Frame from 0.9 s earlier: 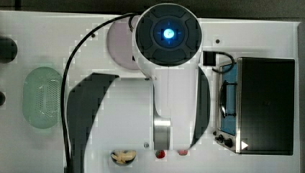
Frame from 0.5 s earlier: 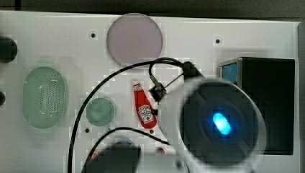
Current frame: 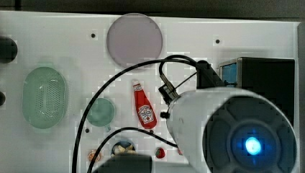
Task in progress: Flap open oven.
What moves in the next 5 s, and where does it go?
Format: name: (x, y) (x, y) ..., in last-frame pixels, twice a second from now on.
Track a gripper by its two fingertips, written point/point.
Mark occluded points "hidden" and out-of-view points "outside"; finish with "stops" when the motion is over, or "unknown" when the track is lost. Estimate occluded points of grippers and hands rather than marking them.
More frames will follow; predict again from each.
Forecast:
blue oven door with black handle: (228, 99) (228, 99) (228, 99) (228, 99) (228, 99) (228, 99) (228, 99) (221, 98) (211, 98) (203, 97) (203, 97)
gripper: (185, 120)/(171, 101) (186, 119)/(180, 110) (217, 120)/(209, 113) (234, 118)/(225, 114) (240, 103)/(231, 102) (236, 104)/(228, 103) (234, 103)/(226, 102) (219, 100)/(212, 100) (193, 97)/(187, 98) (184, 100)/(179, 101) (179, 95)/(173, 94)

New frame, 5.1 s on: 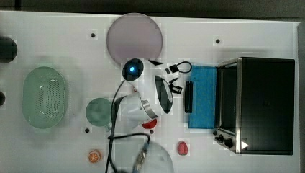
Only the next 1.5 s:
gripper: (176, 91)/(170, 89) (173, 72)/(166, 67) (179, 100)/(172, 93) (182, 103)/(175, 95)

